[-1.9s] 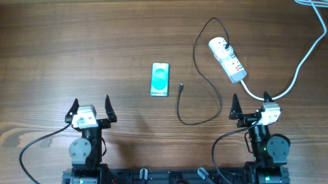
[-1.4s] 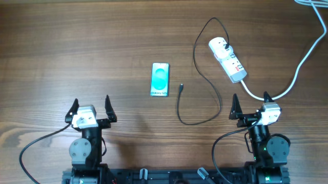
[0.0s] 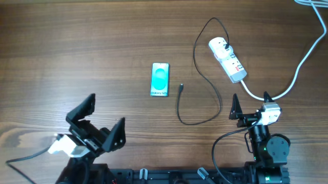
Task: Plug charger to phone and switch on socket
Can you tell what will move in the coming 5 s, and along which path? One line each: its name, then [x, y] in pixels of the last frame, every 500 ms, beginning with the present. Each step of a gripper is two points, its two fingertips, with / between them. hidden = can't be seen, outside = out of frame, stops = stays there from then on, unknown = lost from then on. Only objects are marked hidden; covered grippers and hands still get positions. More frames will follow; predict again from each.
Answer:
robot's left gripper: [92, 93]/[121, 114] [110, 48]/[131, 51] [133, 64]/[162, 59] [144, 68]/[171, 65] [146, 73]/[171, 71] [148, 74]/[172, 73] [148, 74]/[172, 73] [148, 74]/[172, 73] [147, 77]/[171, 77] stops

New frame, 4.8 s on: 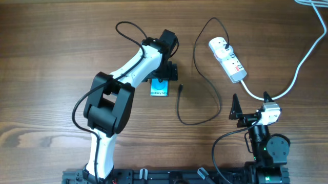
phone with turquoise screen: [159, 80] [159, 80] [159, 80] [159, 80] [160, 80] [160, 80] [164, 77] [168, 74] [178, 60] [175, 56] [166, 54]
robot's left gripper: [149, 79]/[172, 79] [150, 77]/[172, 77] [149, 80]/[172, 79] [149, 80]/[172, 79] [152, 82]/[169, 81] [152, 82]/[169, 82] [154, 84]/[169, 82] [163, 80]/[178, 74] [175, 66]/[180, 51] [175, 63]/[178, 48] [163, 61]/[167, 44]
robot's right gripper: [235, 95]/[263, 92] [235, 95]/[263, 92] [235, 95]/[263, 92] [235, 95]/[263, 92] [235, 95]/[263, 92] [235, 95]/[263, 92] [235, 95]/[263, 92] [235, 95]/[263, 92] [235, 95]/[263, 92] [207, 119]/[229, 96] [213, 106]/[229, 84]

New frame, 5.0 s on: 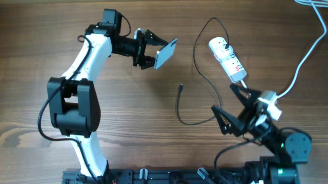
phone with turquoise screen: [166, 54] [176, 61] [186, 62] [186, 62] [186, 62] [186, 62] [186, 62] [185, 63] [178, 68] [166, 69] [161, 70]
robot's left gripper: [163, 61]/[167, 44] [162, 61]/[167, 43] [152, 68]/[166, 51] [158, 54]/[183, 47] [140, 59]/[162, 49] [106, 82]/[126, 68] [105, 84]/[125, 71] [105, 84]/[125, 71] [105, 84]/[125, 71] [105, 84]/[125, 71] [126, 64]/[148, 57]
robot's right gripper: [213, 106]/[229, 84] [203, 76]/[211, 80] [199, 56]/[224, 61] [238, 54]/[259, 69] [216, 56]/[236, 60] [181, 37]/[205, 31] [173, 55]/[192, 45] [175, 64]/[192, 55] [170, 72]/[187, 69] [153, 76]/[170, 74] [171, 53]/[195, 54]

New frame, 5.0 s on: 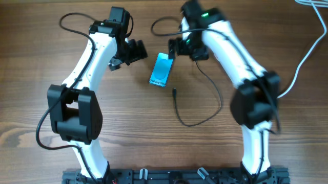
phone with turquoise screen: [161, 70] [161, 70] [161, 70] [162, 70] [165, 72] [165, 65] [165, 55] [165, 46] [164, 44] [164, 44] hidden
robot's left gripper: [123, 65]/[146, 57] [151, 61]/[174, 66] [148, 68]/[170, 72] [151, 70]/[171, 74] [158, 73]/[173, 76] [157, 77]/[171, 79] [157, 68]/[170, 62] [163, 54]/[166, 38] [163, 53]/[165, 35] stops
robot's right gripper: [170, 56]/[193, 57] [183, 52]/[210, 50] [185, 59]/[212, 57] [185, 59]/[212, 57] [185, 58]/[212, 56] [184, 57]/[212, 56] [190, 54]/[218, 54] [201, 37]/[232, 40] [193, 34]/[223, 38] [154, 49]/[184, 49] [156, 45]/[171, 46]

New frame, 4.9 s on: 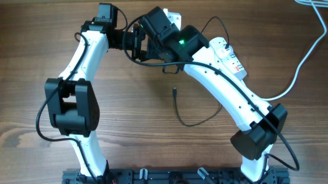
phone with turquoise screen: hidden hidden hidden [163, 41] [162, 41] [158, 40] [157, 40] [156, 39] [154, 38] [150, 39] [123, 49]
robot's left gripper: [163, 53]/[165, 35] [163, 53]/[165, 35] [163, 55]/[165, 28] [163, 50]/[164, 32] [163, 49]/[164, 31] [163, 48]/[163, 32] [163, 47]/[163, 33] [163, 46]/[163, 34] [163, 44]/[163, 37] [161, 41]/[161, 40] [138, 47]/[139, 46]
robot's right gripper: [154, 46]/[172, 48] [163, 44]/[167, 44] [165, 43]/[166, 44] [169, 37]/[170, 38] [168, 43]/[169, 44] [163, 42]/[164, 43] [163, 43]/[163, 44] [160, 42]/[160, 43] [160, 41]/[160, 43] [156, 19]/[170, 47] [191, 46]/[220, 51]

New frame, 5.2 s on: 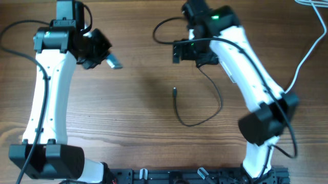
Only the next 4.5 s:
phone with turquoise screen: [107, 56] [84, 65] [82, 65] [83, 65] [83, 65] [83, 65] [83, 65] [83, 65] [104, 40] [142, 27]
black charger cable: [201, 75] [201, 75] [201, 75] [201, 75] [201, 75] [201, 75] [201, 74] [201, 74] [195, 71] [191, 71]
robot's left gripper: [109, 53]/[110, 52] [81, 62]/[81, 61] [80, 63]/[80, 62] [79, 61]/[80, 61] [79, 62]/[80, 61] [79, 62]/[80, 61] [79, 61]/[80, 61] [80, 61]/[80, 61] [107, 43]/[108, 42] [149, 31]/[149, 31]
robot's right gripper: [176, 61]/[203, 62] [162, 84]/[183, 81] [171, 95]/[185, 93] [169, 98]/[180, 98] [169, 98]/[177, 98] [172, 96]/[176, 96] [172, 97]/[178, 97] [174, 96]/[174, 96] [165, 89]/[165, 89] [158, 85]/[158, 85]

